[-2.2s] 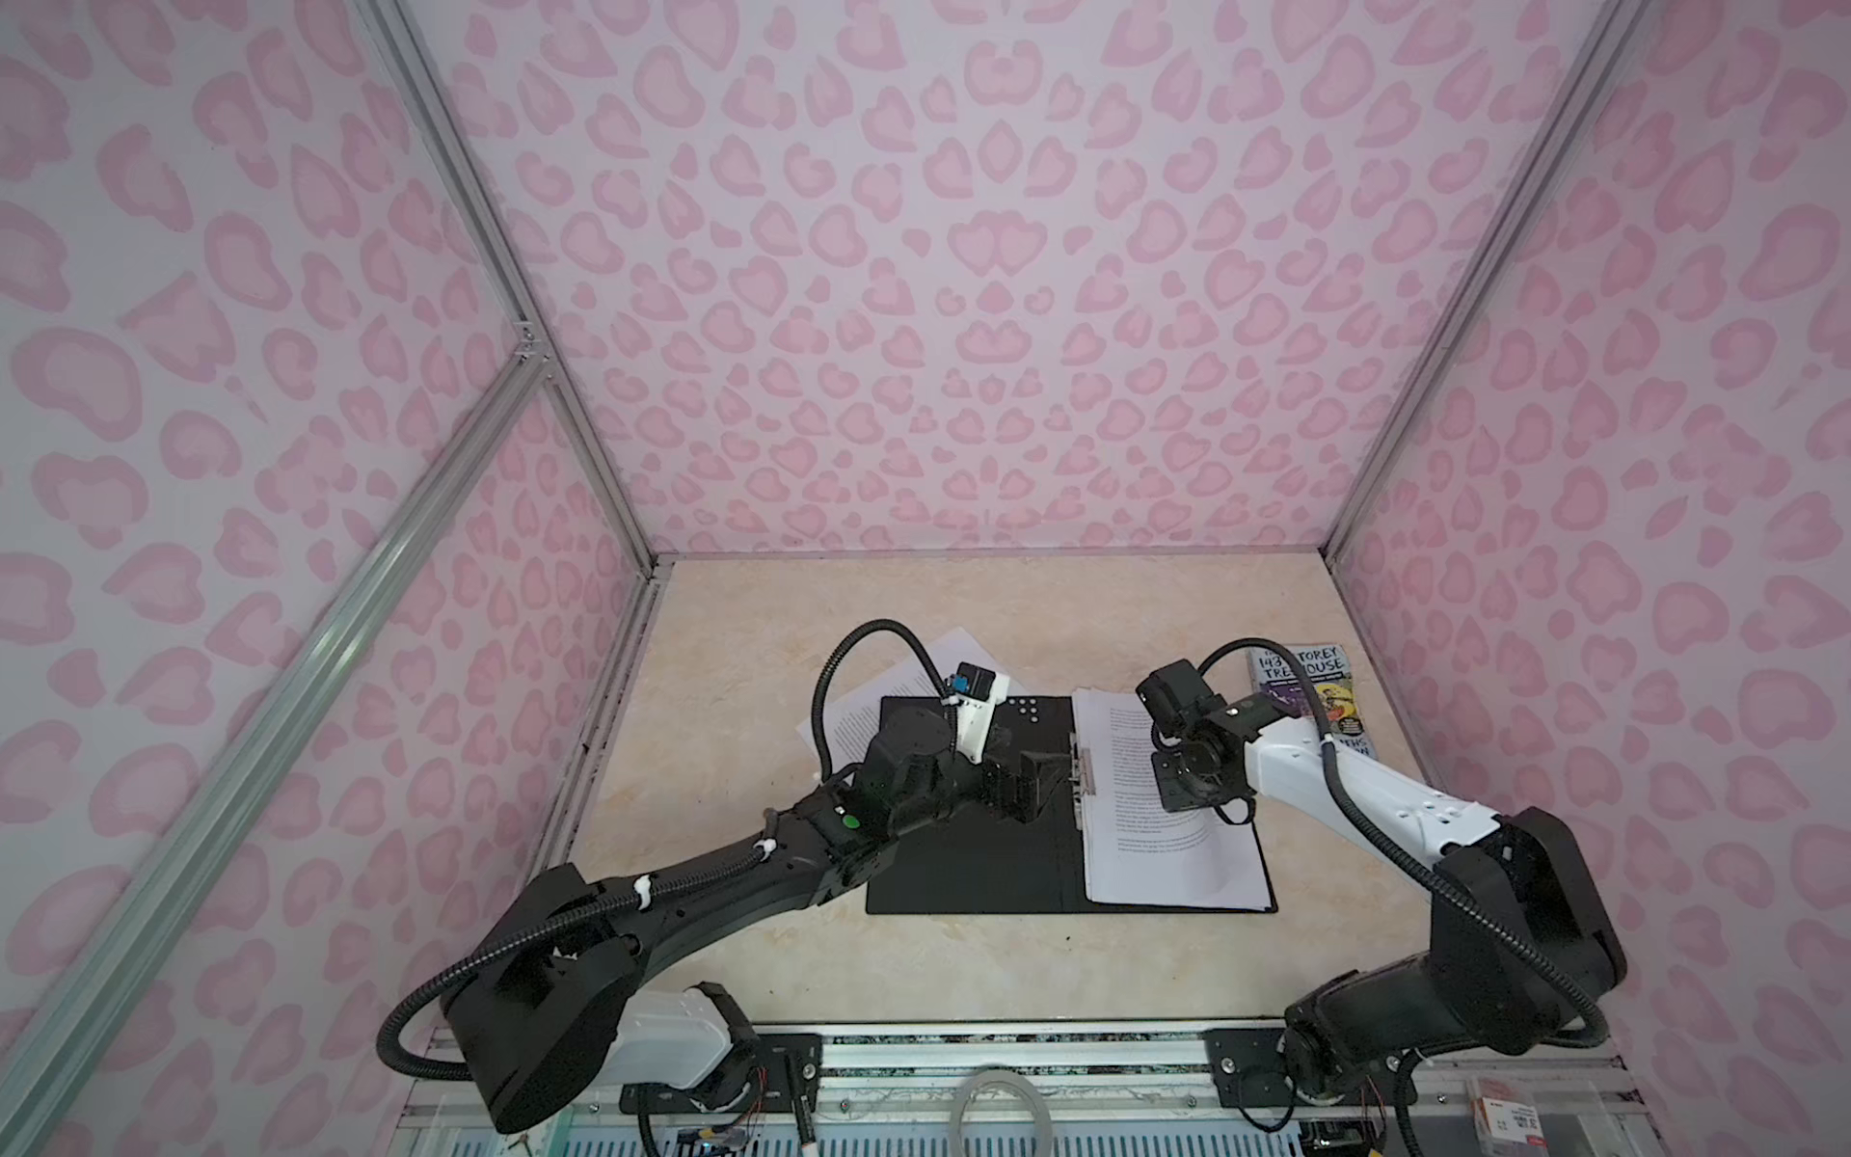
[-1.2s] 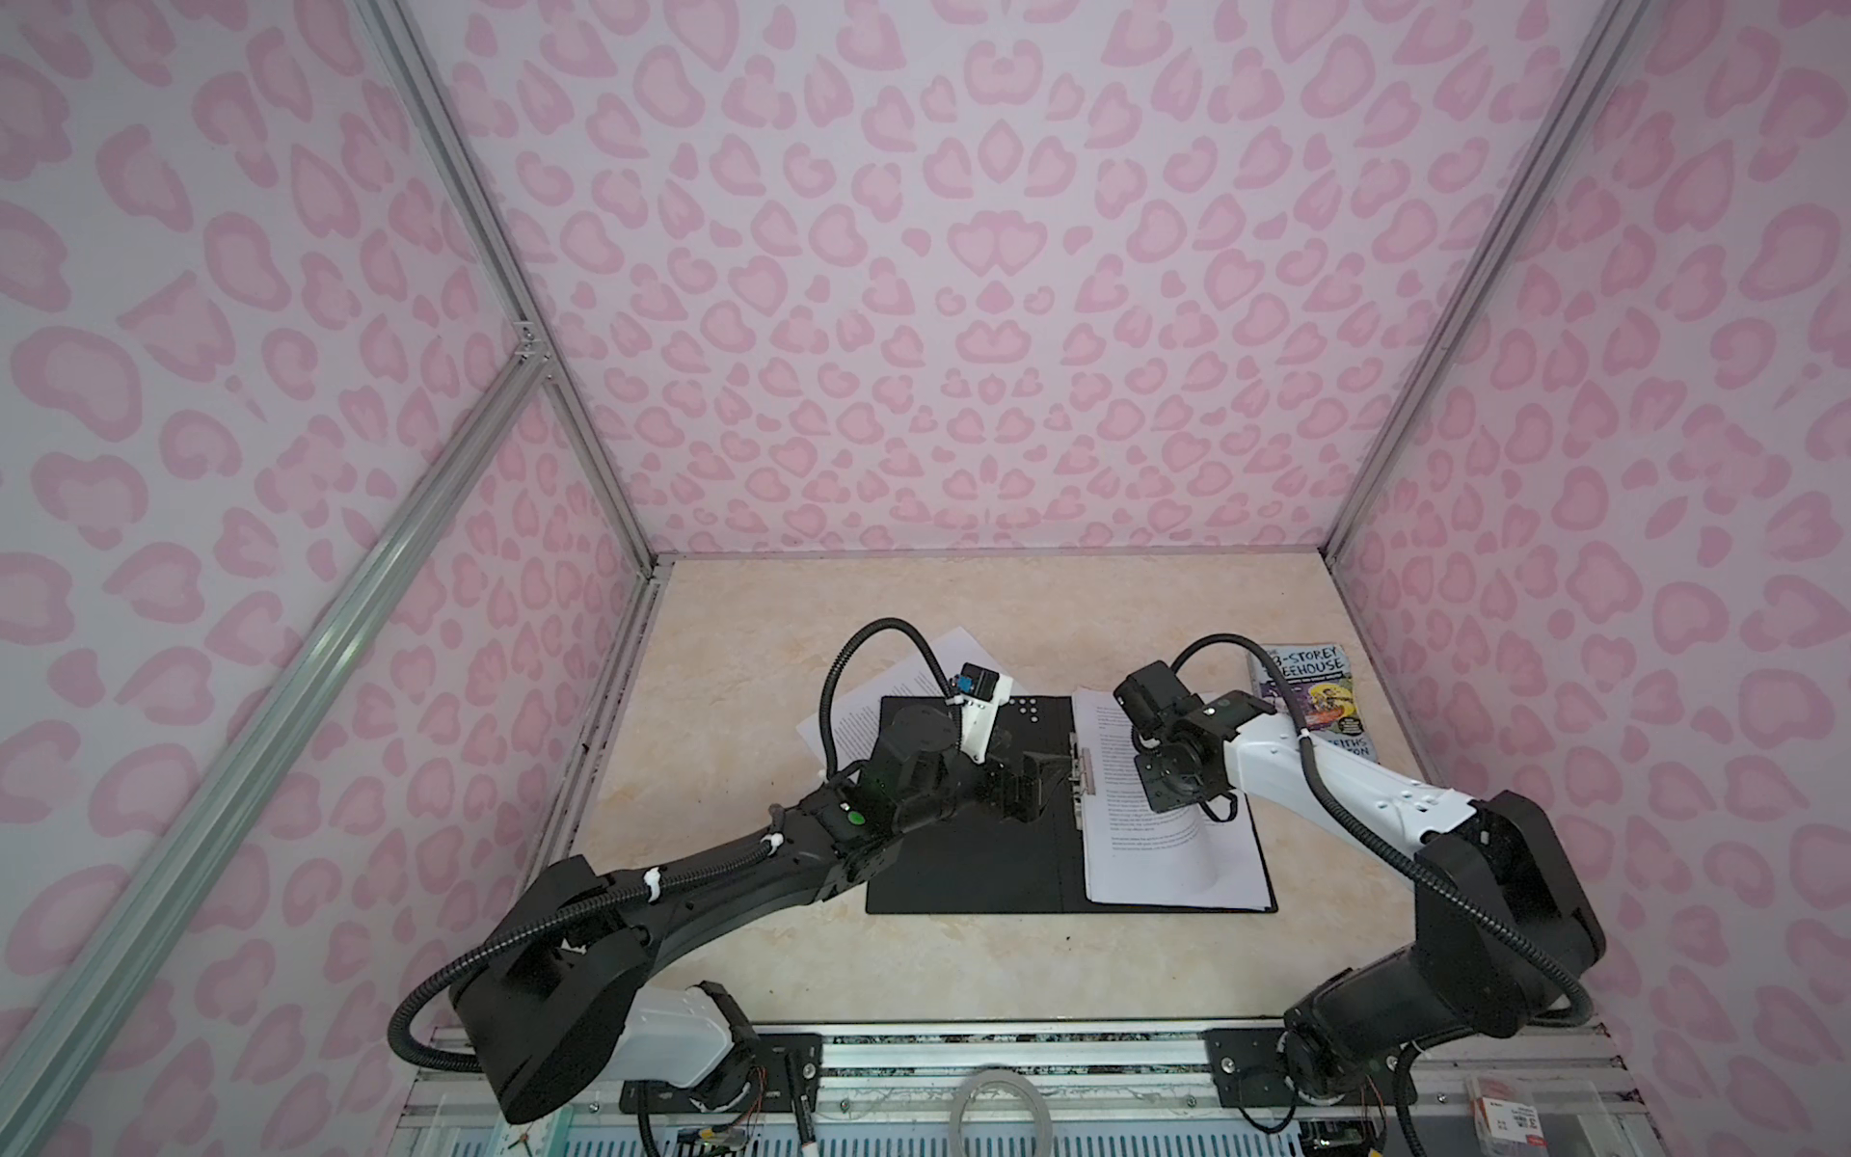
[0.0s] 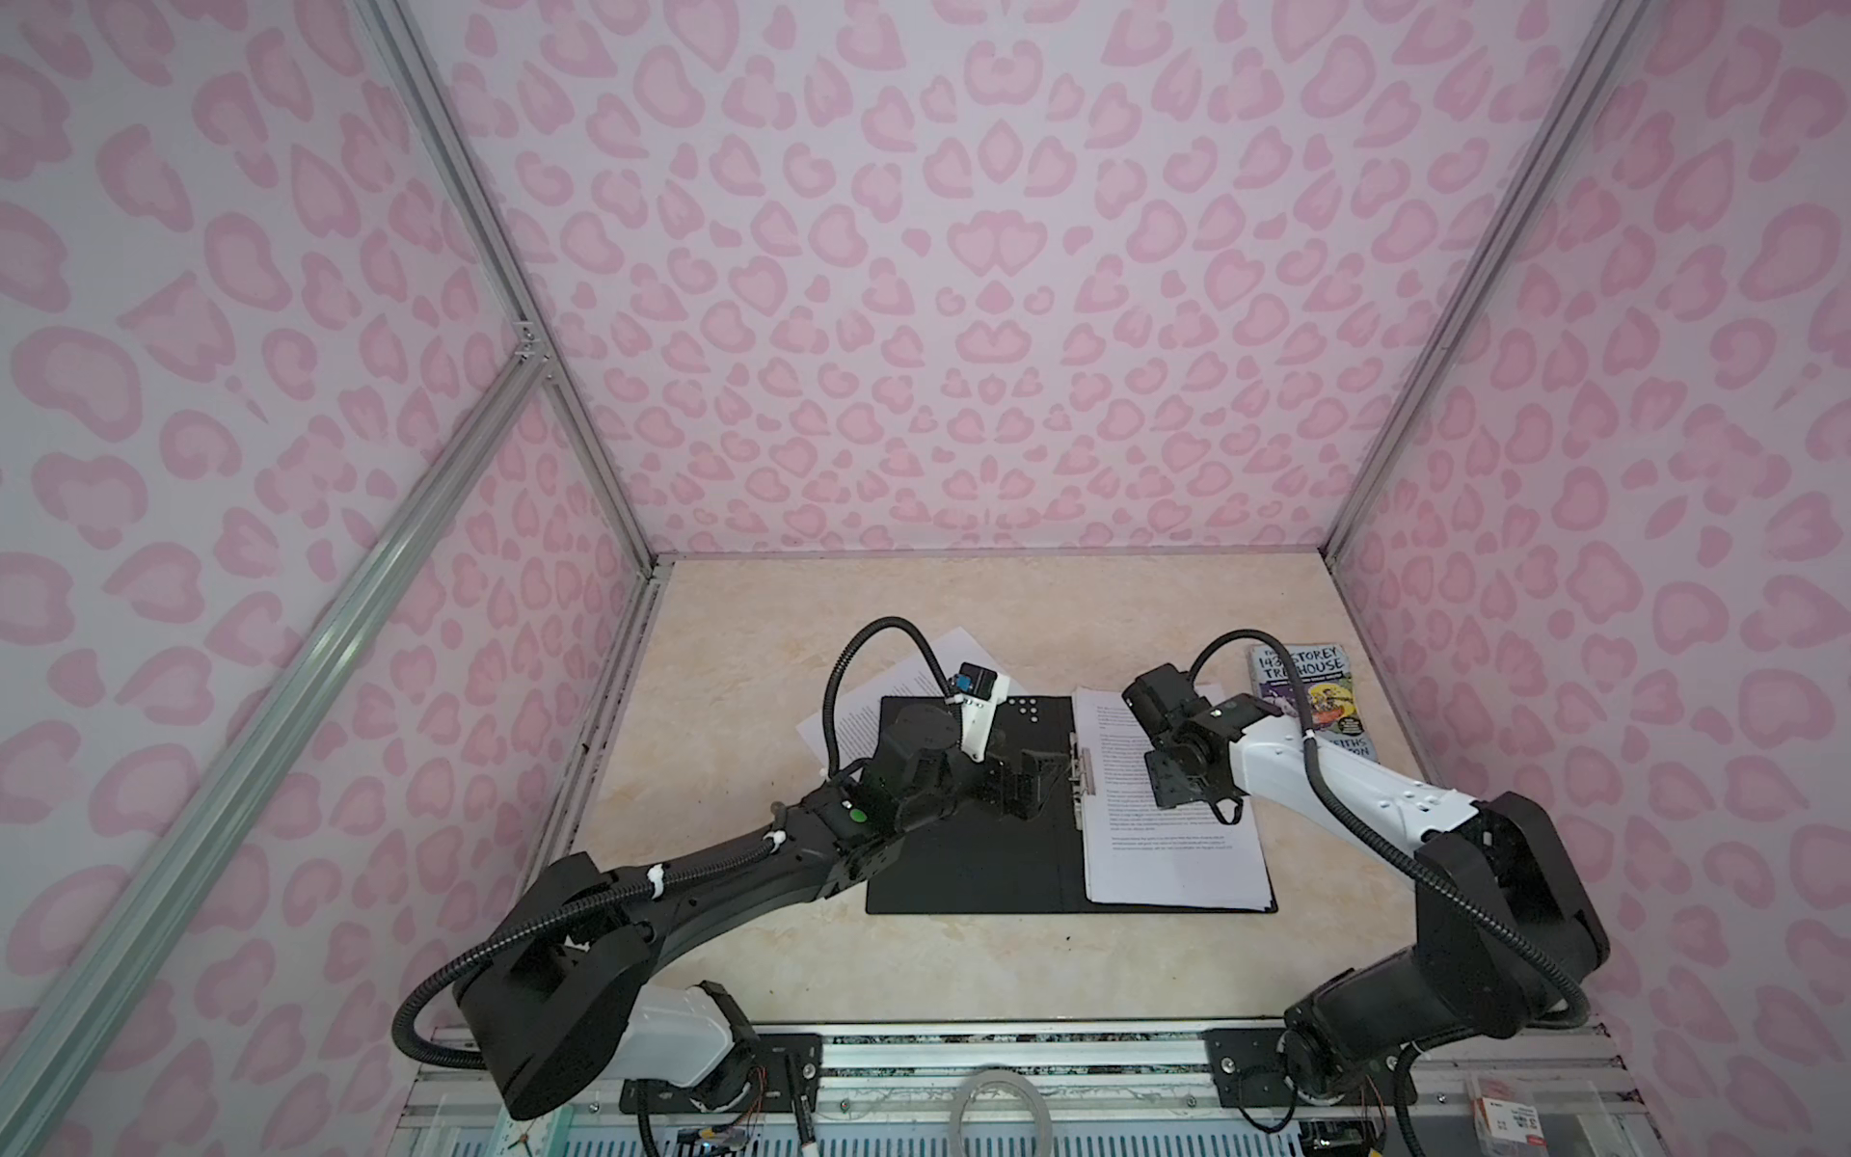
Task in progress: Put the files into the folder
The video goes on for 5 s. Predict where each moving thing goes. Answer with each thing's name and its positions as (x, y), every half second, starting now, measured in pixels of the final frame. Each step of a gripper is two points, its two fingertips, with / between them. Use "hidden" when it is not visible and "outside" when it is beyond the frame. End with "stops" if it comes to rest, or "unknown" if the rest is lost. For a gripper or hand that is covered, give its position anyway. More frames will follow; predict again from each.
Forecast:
robot's left gripper: (1008, 737)/(1067, 761) (997, 730)/(1058, 752) (839, 704)/(905, 690) (770, 756)/(820, 715) (779, 719)/(827, 679) (796, 723)/(842, 685) (815, 736)/(856, 697) (831, 750)/(863, 706) (839, 762)/(867, 718) (849, 752)/(860, 733) (848, 746)/(849, 745)
robot's right gripper: (1177, 783)/(1238, 771) (1195, 758)/(1277, 765) (1074, 758)/(1134, 752) (988, 768)/(1038, 752) (976, 779)/(1021, 762) (971, 775)/(1013, 759) (971, 773)/(1011, 759) (968, 775)/(1006, 762) stops

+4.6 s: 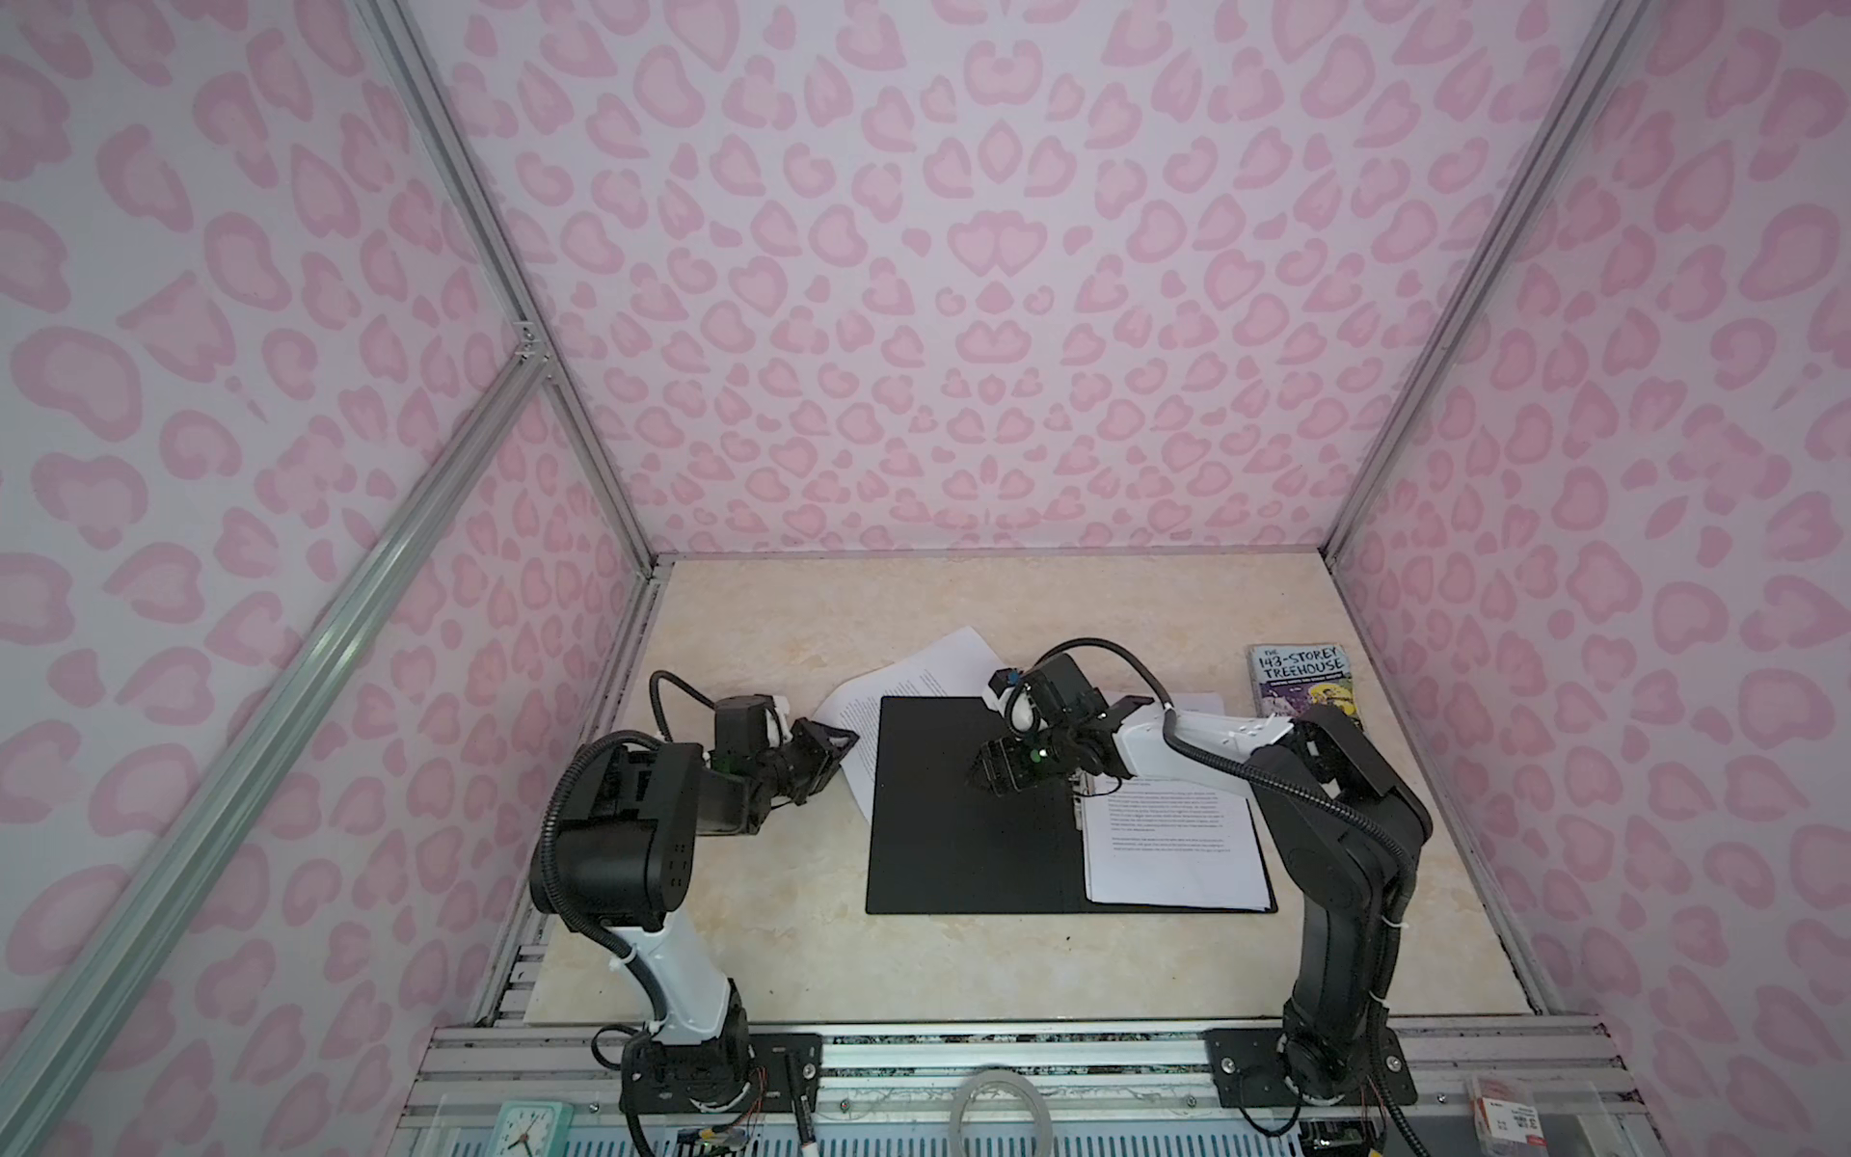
white printed sheet: (917, 723) (917, 720) (847, 659) (824, 605) (921, 629) (994, 661) (971, 669) (964, 680) stops
robot's left gripper: (850, 751)/(857, 737) (846, 741)/(847, 739) (814, 663)/(815, 662) (828, 605)/(830, 604) (894, 598)/(896, 599) (925, 684)/(926, 685) (895, 694)/(897, 696) stops
robot's right gripper: (969, 782)/(1006, 771) (976, 785)/(1013, 776) (988, 769)/(1037, 757) (998, 750)/(1045, 739) (1019, 740)/(1067, 725) (1041, 726)/(1091, 699) (999, 734)/(1046, 668) (998, 690)/(1038, 621) (1005, 682)/(1025, 628) (1001, 680)/(1007, 653) (1004, 682)/(1005, 680)

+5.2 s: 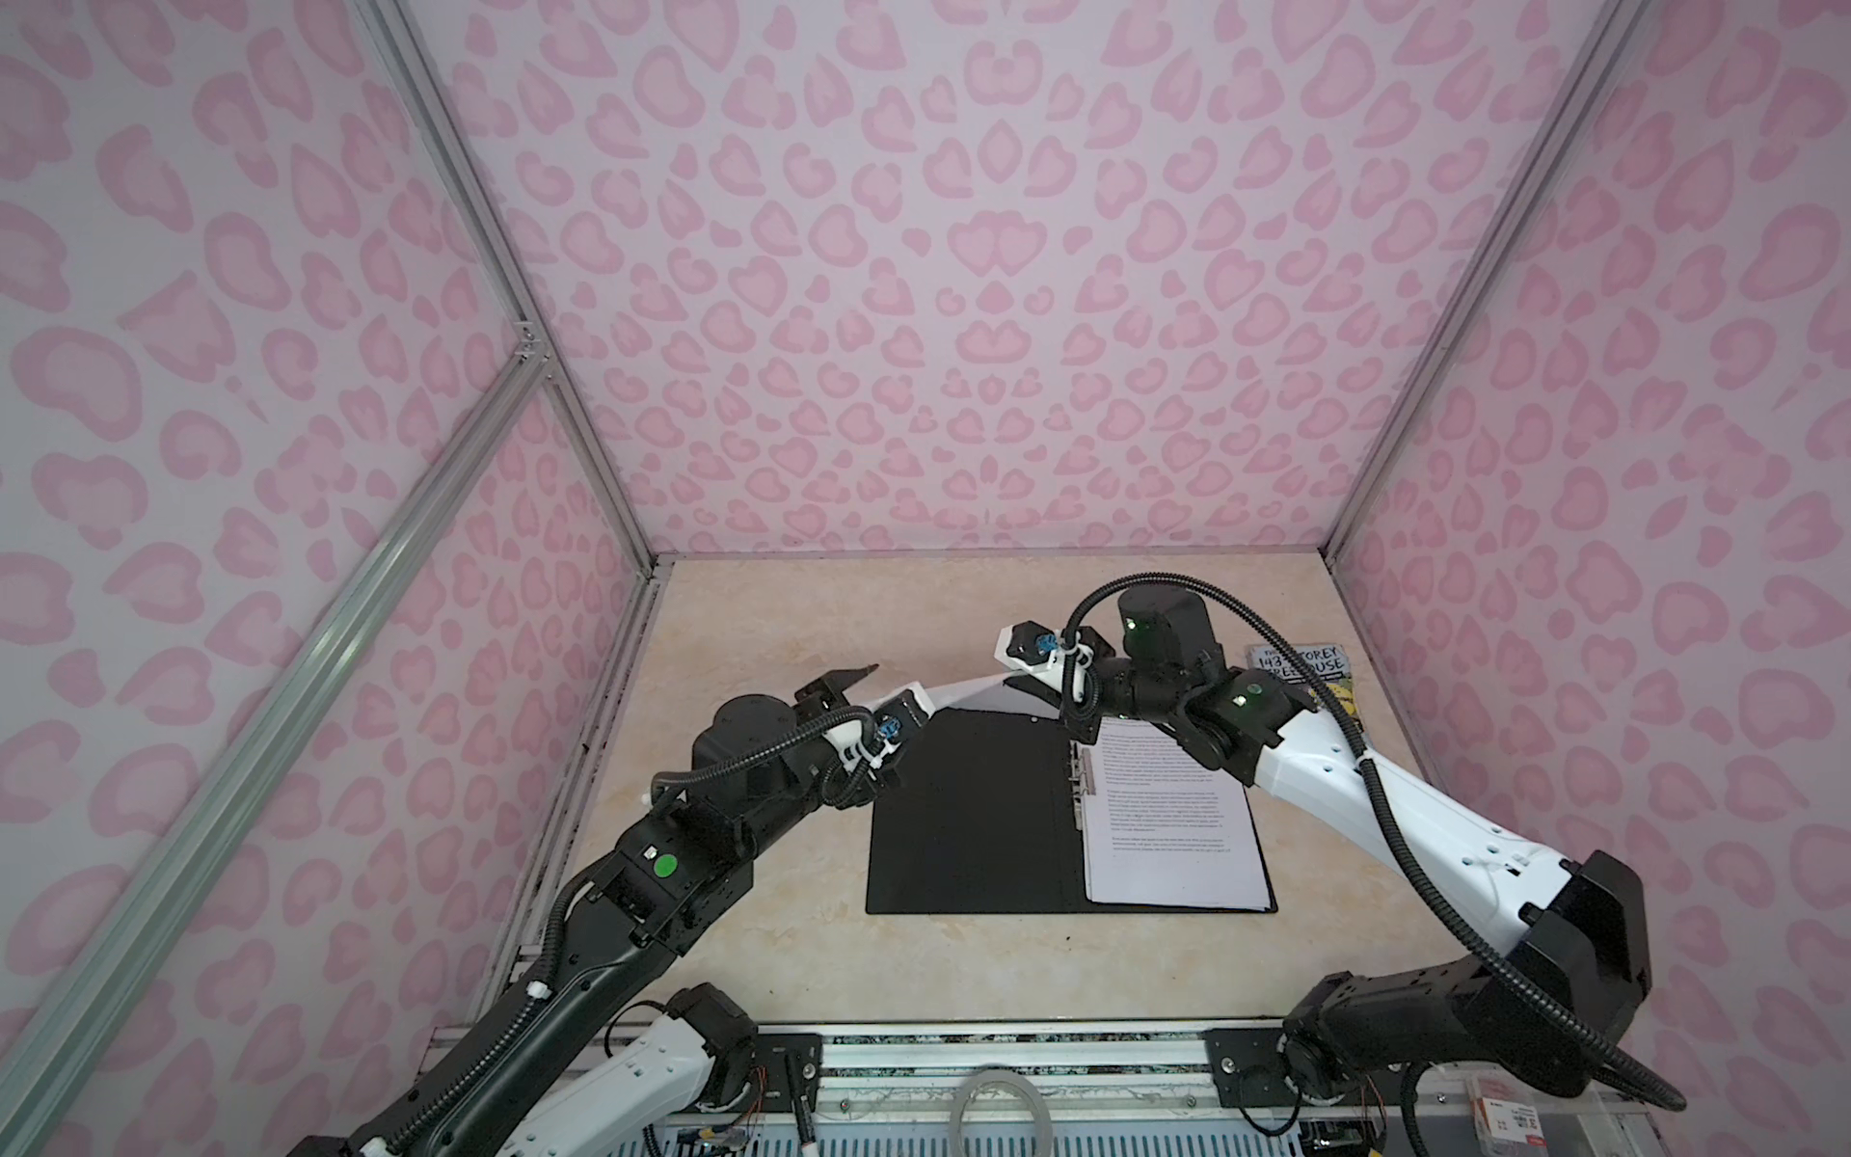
white printed sheet: (978, 694) (1038, 700) (1121, 703) (1163, 776) stops
robot's left gripper: (875, 666)/(916, 728) (822, 630)/(900, 689) (826, 631)/(908, 673) stops
robot's right gripper: (1007, 680)/(1008, 677) (1070, 678)/(1072, 677) (1175, 721)/(1177, 721) (1197, 761)/(1199, 761) (1201, 762)/(1203, 762) (1192, 771)/(1193, 770) (1180, 775)/(1181, 775) stops

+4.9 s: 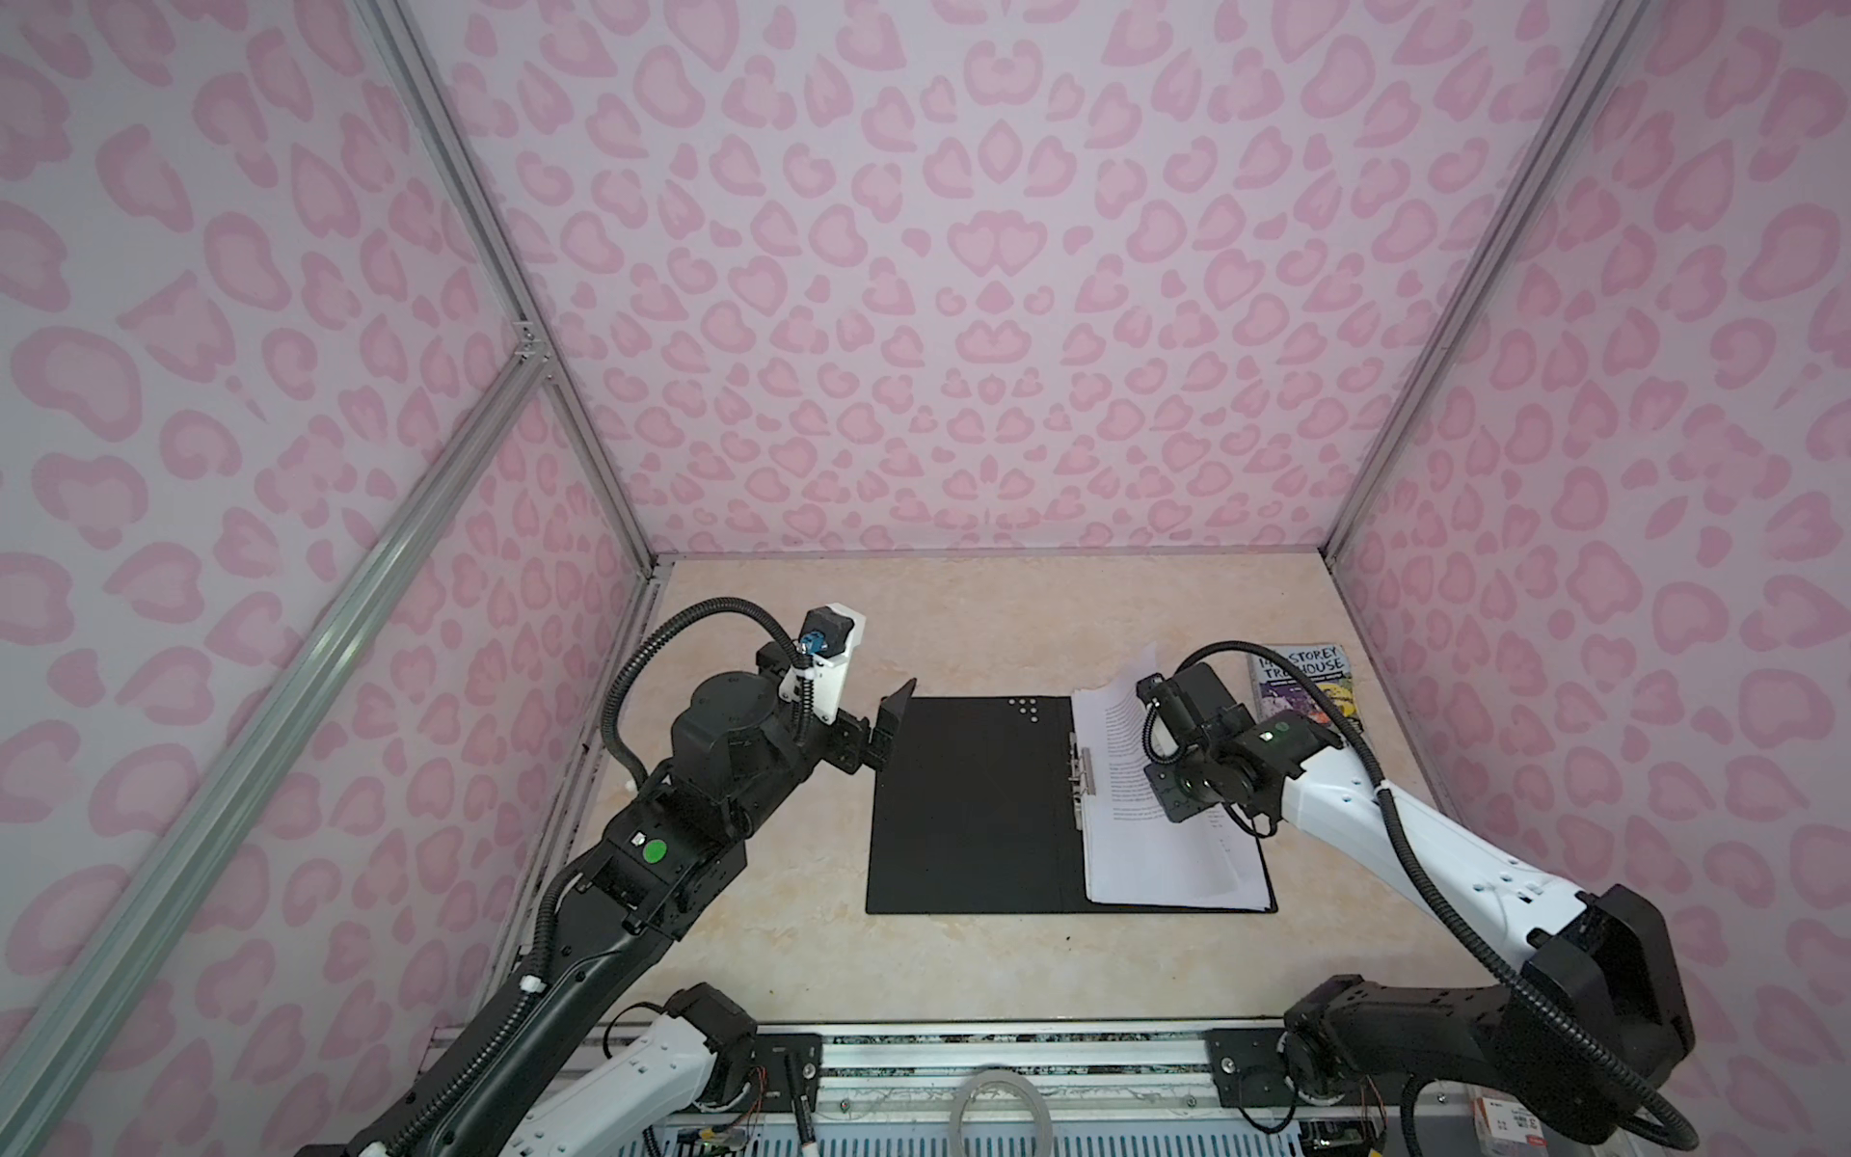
black clip folder: (1070, 801) (1070, 801) (1070, 801) (1070, 801) (1070, 801) (1070, 801) (1065, 801) (1056, 801) (1031, 804) (1009, 807) (1009, 807)
white printed sheet: (1163, 787) (1160, 787) (1160, 787) (1164, 791) (1166, 793) (1166, 793) (1161, 792) (1154, 790) (1128, 785) (1105, 781) (1105, 781)
robot's left gripper: (830, 637)/(911, 679) (830, 637)/(911, 679) (829, 636)/(910, 679) (829, 636)/(910, 678) (824, 634)/(907, 672) (899, 729)/(962, 744) (938, 801)/(998, 805) (933, 794)/(995, 799) (923, 794)/(987, 798) (912, 793)/(976, 794) (912, 801)/(972, 793)
robot's right gripper: (1176, 779)/(1178, 778) (1165, 778)/(1168, 777) (1161, 778)/(1163, 777) (1154, 779)/(1207, 756) (1196, 731)/(1279, 727) (1113, 769)/(1164, 767) (1078, 778)/(1113, 777) (1074, 780)/(1086, 780) (1036, 774)/(1045, 774) (1009, 759)/(1033, 760) (992, 722)/(1024, 720)

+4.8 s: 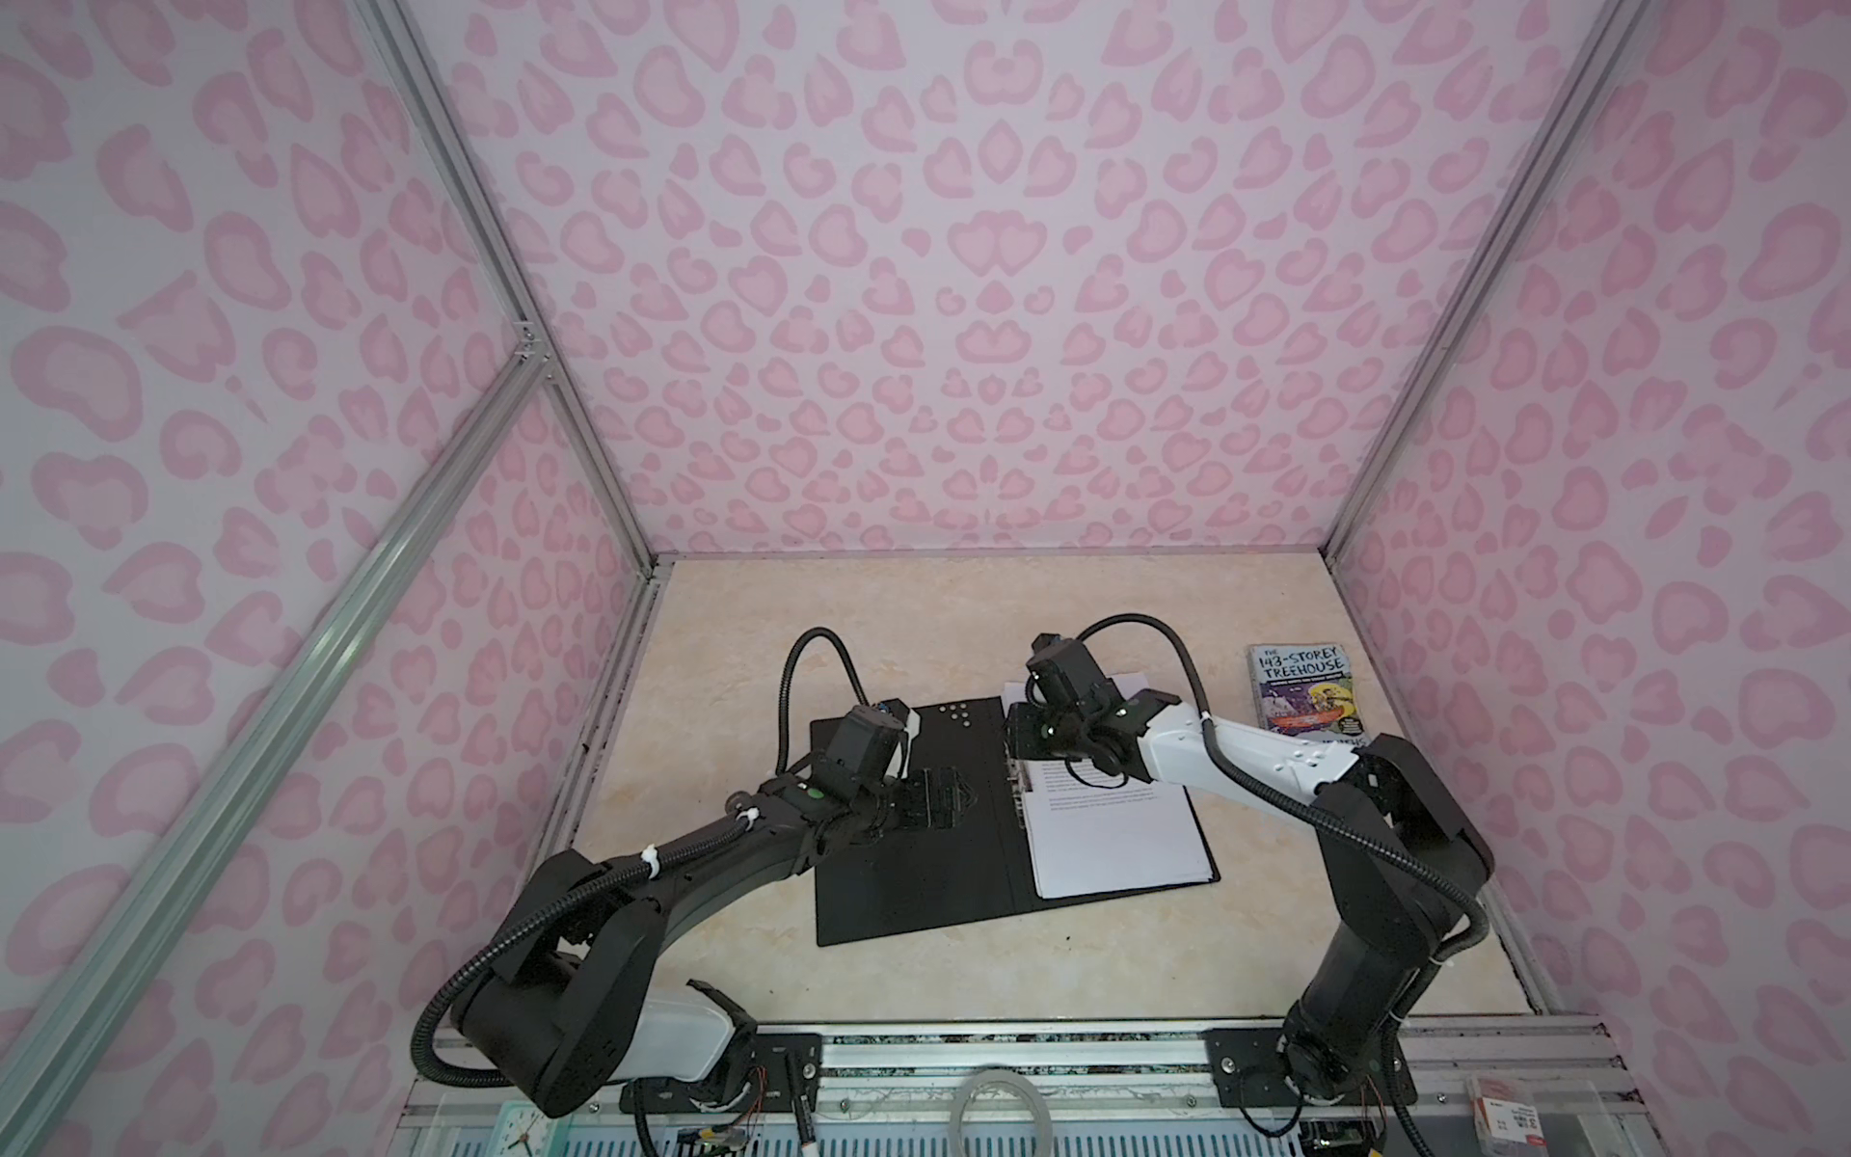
robot's right gripper: (1002, 731)/(1030, 731) (993, 721)/(1023, 719) (980, 733)/(1009, 731) (973, 739)/(1000, 736) (964, 740)/(989, 736) (971, 770)/(994, 764) (975, 757)/(1002, 752) (997, 770)/(1018, 782) stops

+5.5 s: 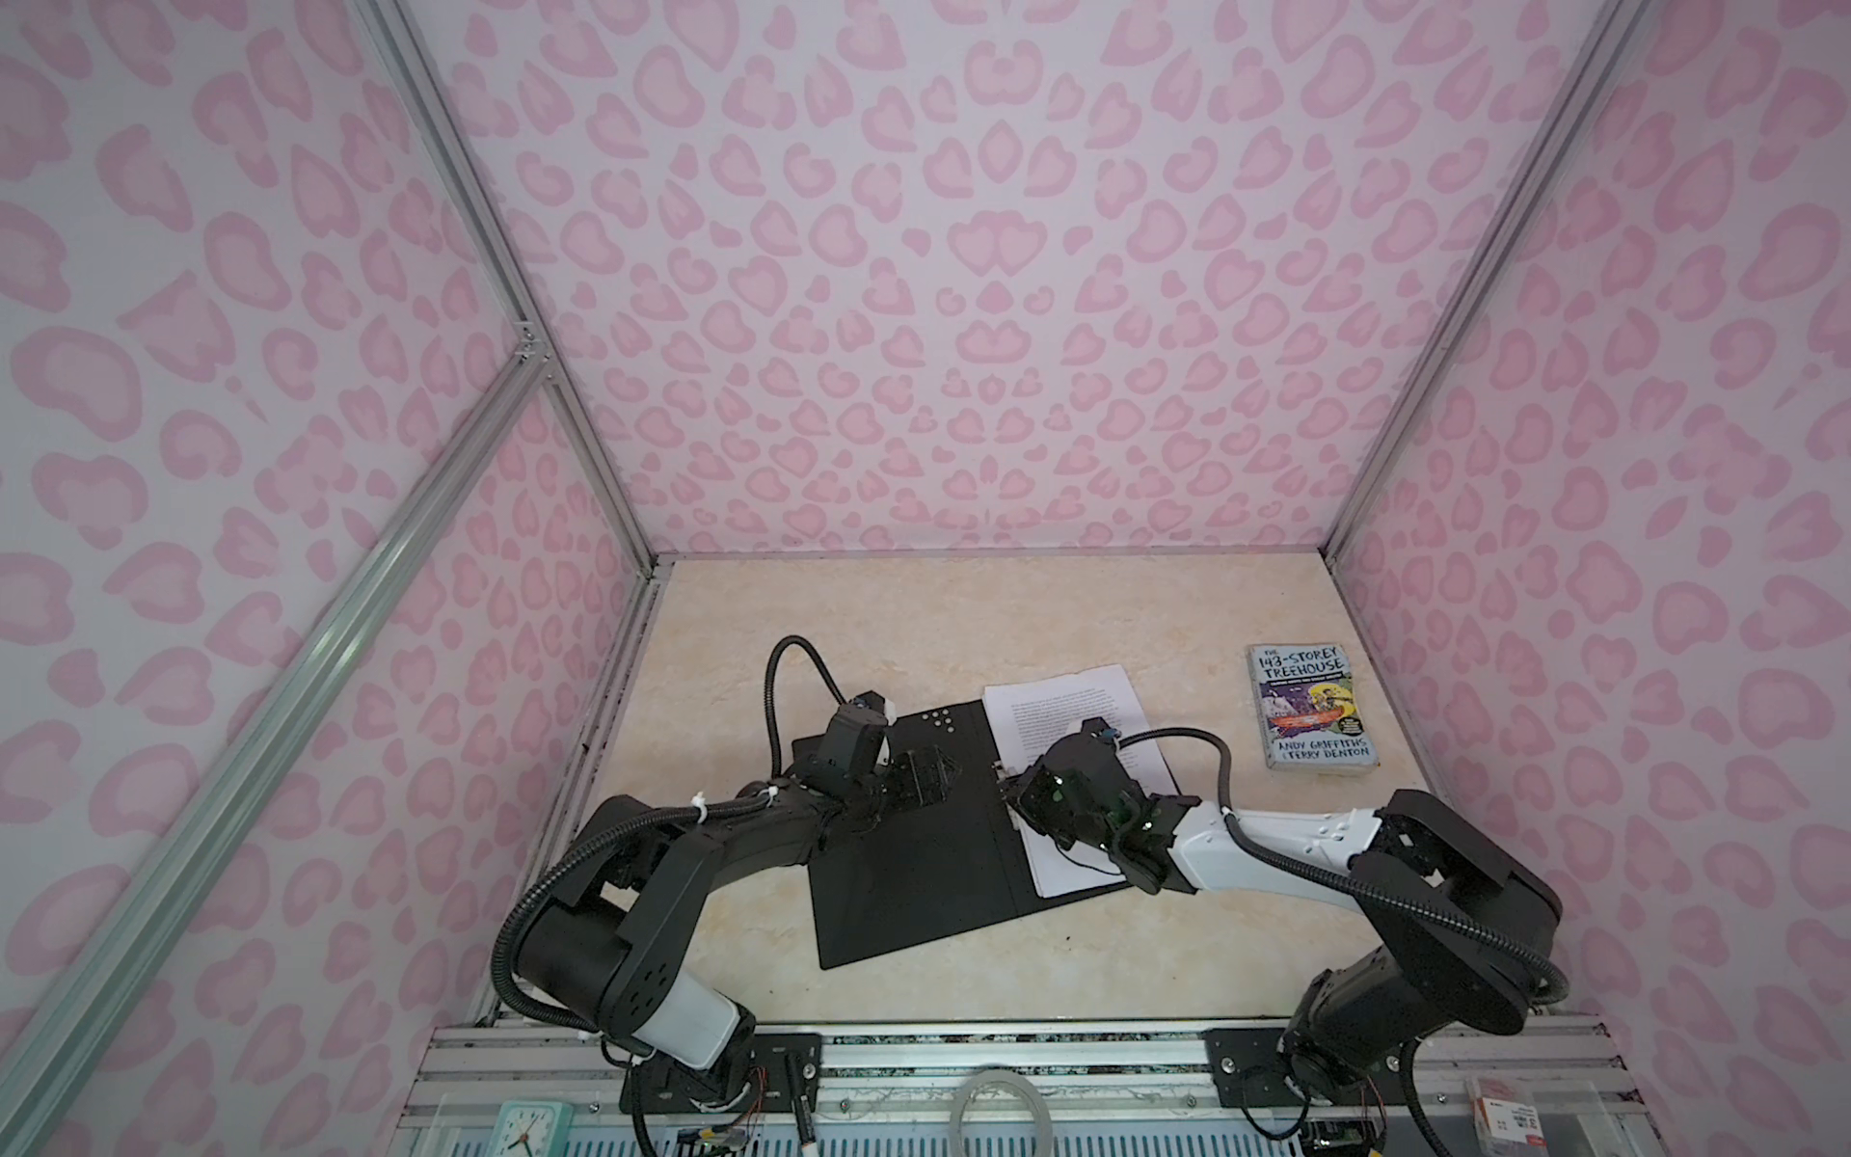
robot's right gripper: (1006, 782)/(1009, 785) (1005, 787)/(1007, 789) (1009, 799)/(1010, 800) (1026, 814)/(1027, 815) (1019, 814)/(1019, 814) (970, 738)/(1000, 744) (973, 735)/(1005, 734) (961, 745)/(990, 744) stops

